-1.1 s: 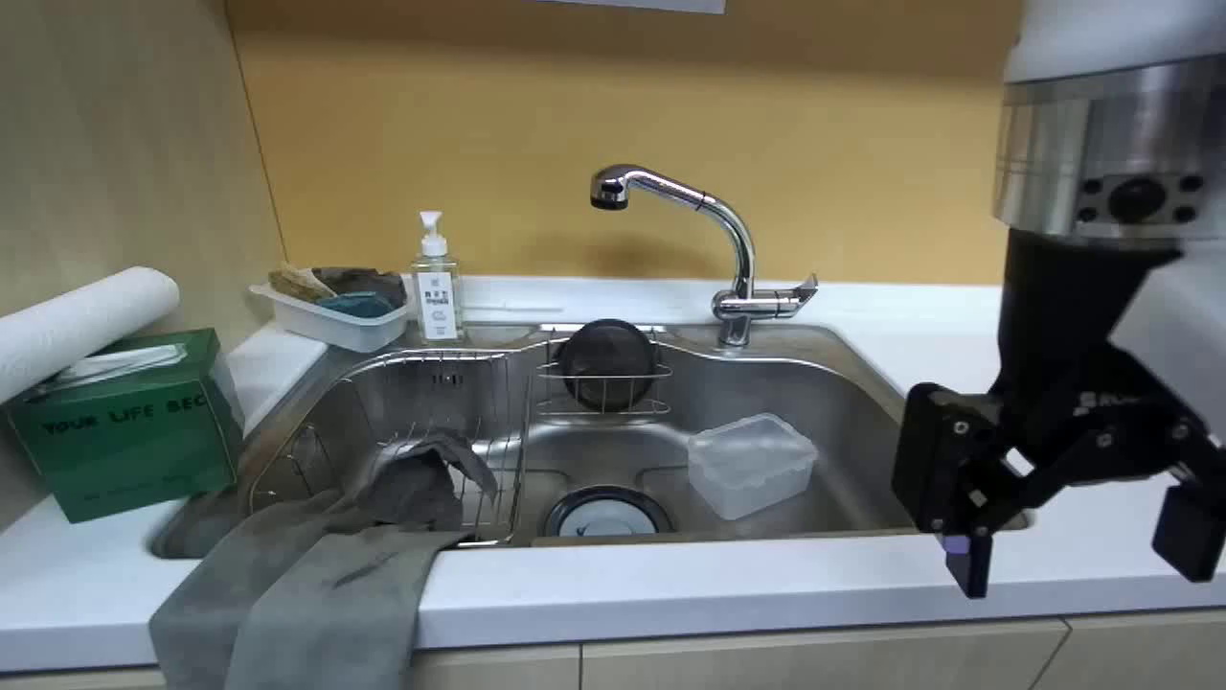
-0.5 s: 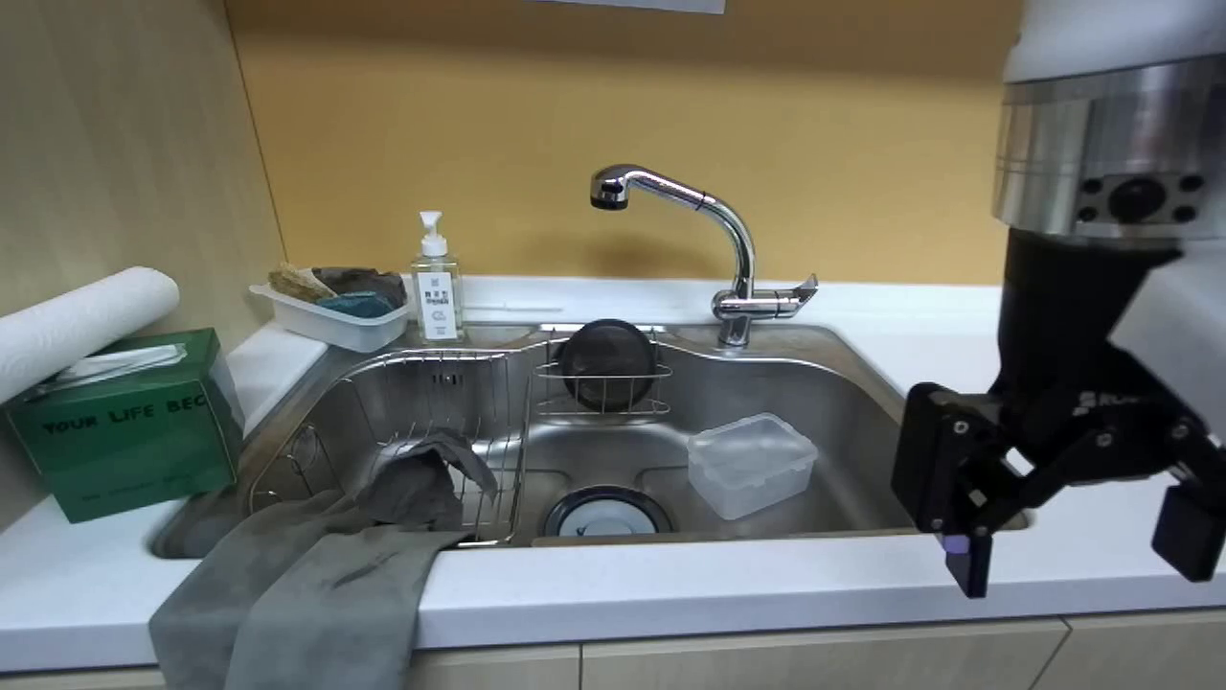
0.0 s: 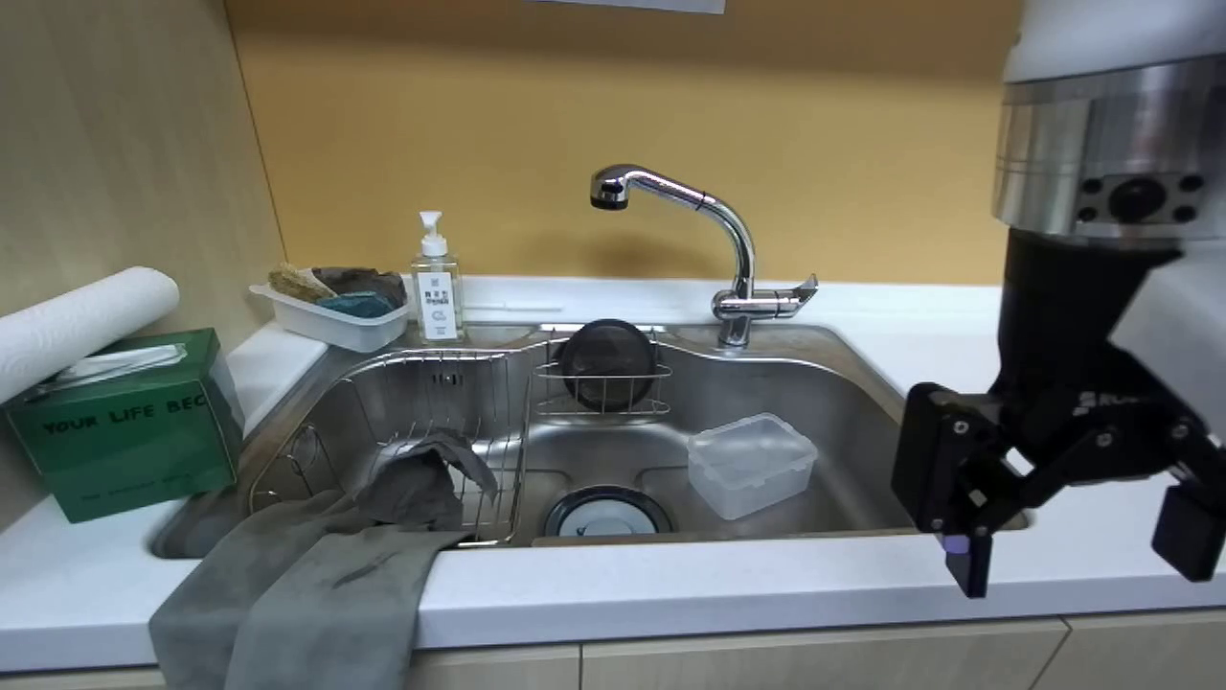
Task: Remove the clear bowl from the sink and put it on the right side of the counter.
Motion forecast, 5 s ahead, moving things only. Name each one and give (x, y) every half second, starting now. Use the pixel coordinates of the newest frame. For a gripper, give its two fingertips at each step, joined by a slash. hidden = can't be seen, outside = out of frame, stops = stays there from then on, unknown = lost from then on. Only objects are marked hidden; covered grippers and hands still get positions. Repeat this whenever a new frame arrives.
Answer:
gripper: (1168, 562)/(969, 579) (1132, 510)/(947, 524) (999, 408)/(851, 397) (972, 398)/(832, 384) (909, 427)/(787, 392) (823, 410)/(749, 368) (814, 401)/(764, 361) (813, 436)/(770, 396) (814, 445)/(772, 405) (837, 455)/(790, 419) (816, 455)/(766, 421)

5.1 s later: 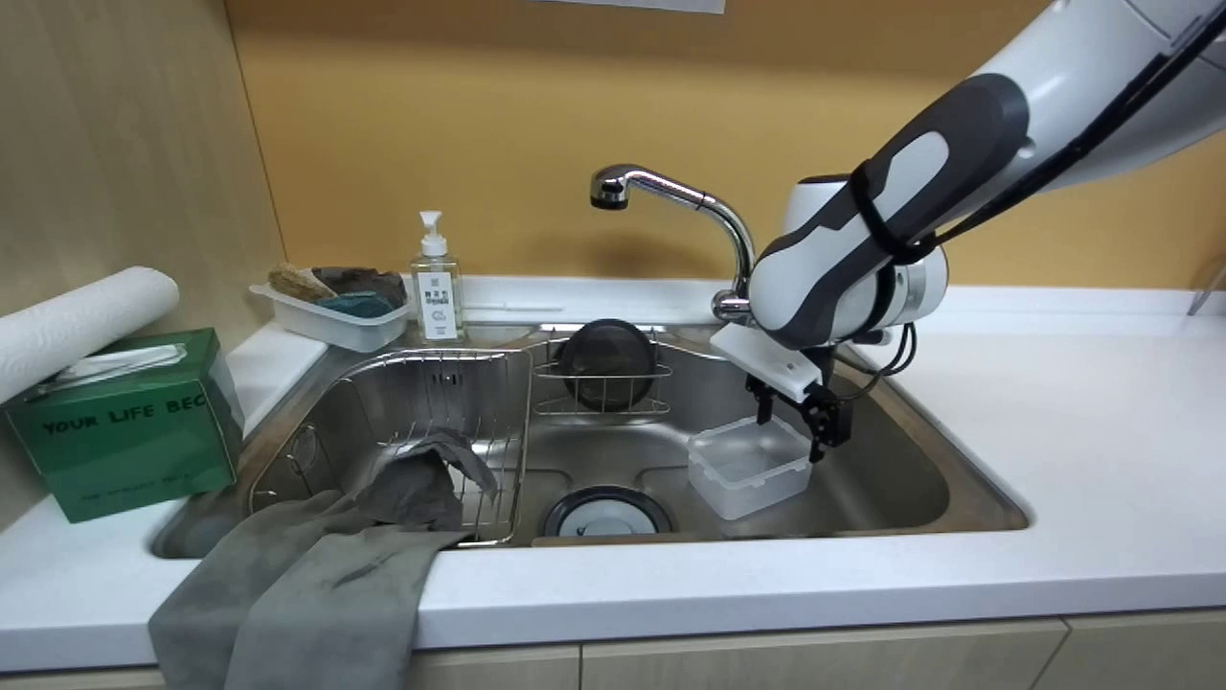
clear plastic container: (751, 466) (751, 466) (751, 466) (753, 462) (760, 449) (766, 437) (798, 420) (881, 399) (963, 408) (1044, 424) (1073, 429)
gripper: (813, 456)/(765, 422) (806, 472)/(759, 439) (788, 476)/(758, 453) (773, 472)/(767, 467) (770, 460)/(767, 458) (780, 440)/(777, 438) (831, 427)/(827, 425) (924, 409)/(920, 407) (1016, 413)/(1013, 410) (1073, 441)/(1070, 437) (1086, 443)/(1084, 439)

